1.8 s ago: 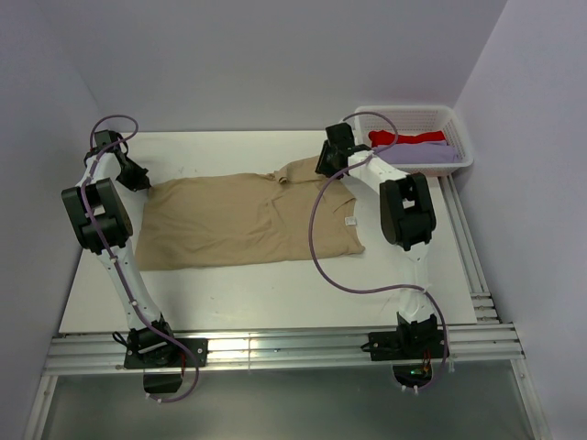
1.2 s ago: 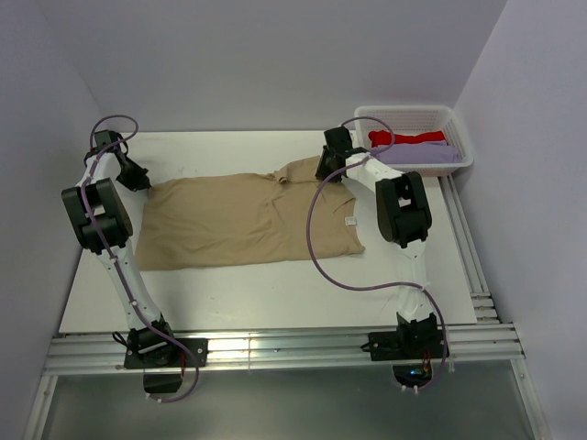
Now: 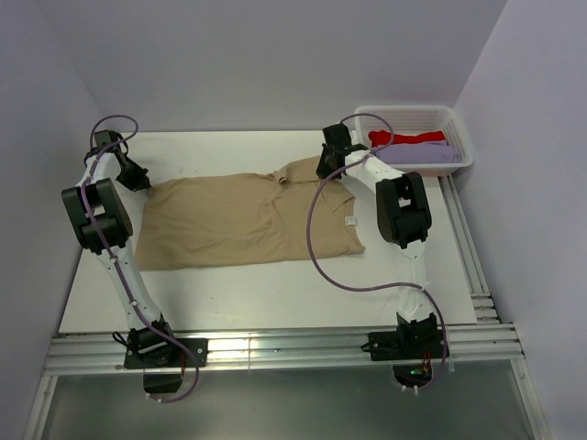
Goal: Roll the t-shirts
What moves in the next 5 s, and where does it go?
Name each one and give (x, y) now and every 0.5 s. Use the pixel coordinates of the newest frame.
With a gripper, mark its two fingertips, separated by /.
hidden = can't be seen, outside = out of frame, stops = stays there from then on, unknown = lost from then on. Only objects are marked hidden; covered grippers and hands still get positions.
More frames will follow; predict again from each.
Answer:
robot's right gripper: (320, 177)/(320, 177) (318, 174)/(320, 175) (317, 174)/(321, 175) (316, 175)/(319, 176) (316, 175)/(319, 176) (316, 175)/(319, 176) (317, 176)/(320, 177) (319, 179)/(319, 179) (317, 166)/(317, 166) (321, 141)/(321, 141) (323, 130)/(323, 130)

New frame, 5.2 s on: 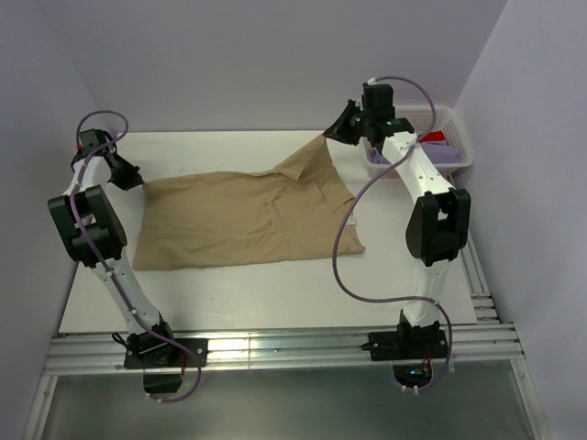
tan t-shirt: (250, 213) (249, 216) (251, 223) (251, 227) stops
robot's left gripper: (143, 182)/(143, 182) (141, 182)/(141, 182) (136, 198)/(136, 198) (133, 203)/(133, 203) (134, 216)/(134, 216) (132, 220)/(132, 220) (128, 234)/(138, 221) (154, 201)/(167, 188) (245, 218)/(253, 213) (287, 227)/(292, 226) (296, 237)/(301, 236)
robot's right gripper: (325, 134)/(325, 134) (331, 155)/(331, 155) (335, 163)/(335, 163) (338, 172)/(338, 172) (340, 186)/(340, 186) (343, 196)/(343, 196) (348, 221)/(354, 224) (340, 220)/(347, 221) (324, 229)/(329, 229) (334, 234)/(334, 234) (332, 238)/(332, 238)

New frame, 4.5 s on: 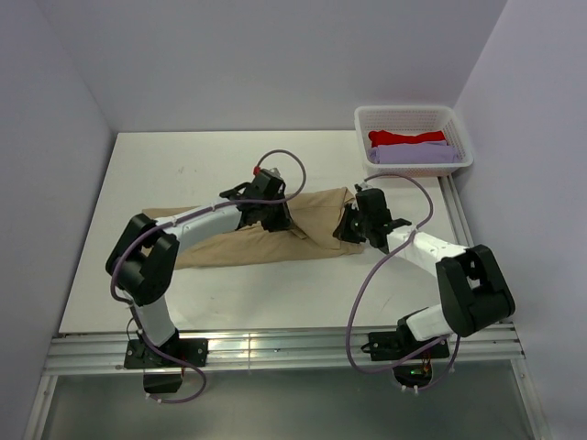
robot's left gripper: (289, 227)/(294, 226) (296, 238)/(301, 237) (296, 239)/(304, 237) (301, 232)/(301, 232) (299, 232)/(299, 232) (300, 233)/(300, 233) (289, 237)/(289, 237) (283, 243)/(284, 242) (268, 240)/(278, 237) (272, 236)/(281, 233) (226, 210)/(232, 205)
robot's right gripper: (334, 234)/(334, 234) (332, 238)/(332, 238) (330, 238)/(330, 238) (330, 238)/(330, 238) (330, 238)/(330, 238) (330, 237)/(332, 237) (330, 236)/(333, 237) (330, 236)/(333, 237) (330, 232)/(337, 234) (335, 242)/(343, 245) (339, 238)/(339, 238)

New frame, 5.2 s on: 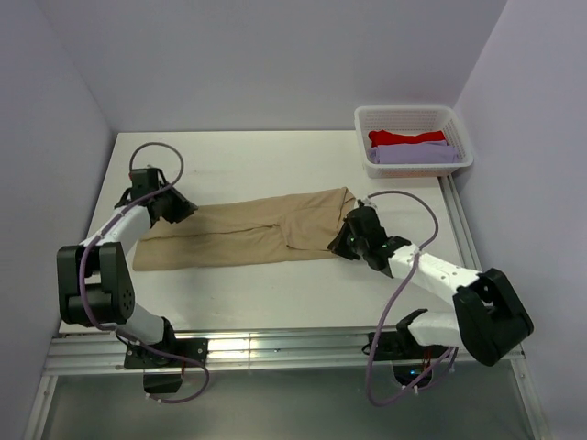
tan t-shirt: (251, 231) (250, 228) (249, 223) (251, 217) (262, 217) (268, 234) (270, 240) (270, 240) (270, 240) (269, 237) (271, 224)
robot's left gripper: (194, 211)/(197, 207) (181, 220)/(181, 220) (180, 236)/(180, 236) (200, 249)/(200, 249) (231, 255)/(231, 255) (244, 288)/(245, 287) (234, 274)/(258, 262) (226, 208)/(244, 197) (239, 200)/(255, 191) (251, 192)/(253, 191) (246, 182)/(246, 182)
robot's right gripper: (330, 246)/(330, 246) (326, 245)/(326, 245) (329, 217)/(329, 217) (318, 189)/(318, 189) (321, 179)/(321, 179) (321, 174)/(321, 174) (314, 174)/(321, 177) (319, 181)/(331, 187) (306, 200)/(318, 206) (311, 201)/(312, 202) (306, 181)/(306, 181)

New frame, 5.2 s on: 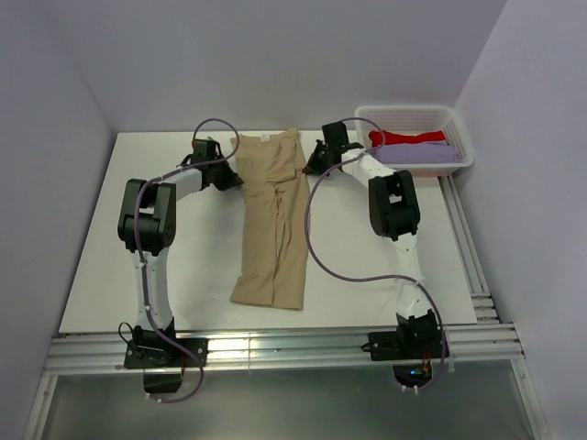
robot's left gripper: (242, 182)/(242, 182) (233, 171)/(241, 166) (218, 210)/(232, 200) (226, 216)/(240, 207) (224, 249)/(238, 242) (229, 275)/(240, 270) (233, 294)/(244, 289) (235, 301)/(235, 301) (235, 306)/(235, 306) (233, 309)/(234, 308) (230, 313)/(238, 309)
robot's right gripper: (305, 173)/(305, 173) (301, 176)/(311, 181) (308, 228)/(319, 231) (284, 284)/(294, 280) (291, 300)/(299, 298) (304, 305)/(304, 305) (302, 304)/(302, 304) (305, 304)/(305, 304) (316, 308)/(316, 308) (316, 310)/(316, 310) (314, 314)/(322, 313)

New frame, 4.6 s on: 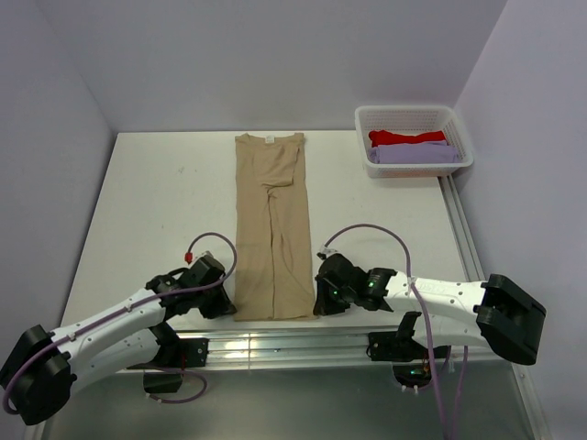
tan t-shirt: (274, 229) (274, 229) (274, 229) (275, 230) (274, 223) (272, 213) (271, 208) stops
robot's left gripper: (233, 310)/(235, 309) (230, 313)/(239, 309) (239, 311)/(239, 311) (239, 311)/(239, 311) (240, 296)/(240, 296) (236, 261)/(236, 261) (235, 250)/(235, 250) (234, 240)/(234, 240) (230, 235)/(241, 229) (220, 256)/(234, 247) (229, 268)/(241, 260)
robot's right gripper: (315, 312)/(315, 312) (314, 310)/(323, 309) (313, 312)/(314, 311) (318, 311)/(318, 311) (315, 294)/(315, 294) (309, 265)/(309, 265) (306, 247)/(306, 247) (306, 238)/(306, 238) (302, 230)/(309, 230) (307, 243)/(322, 245) (299, 263)/(312, 263)

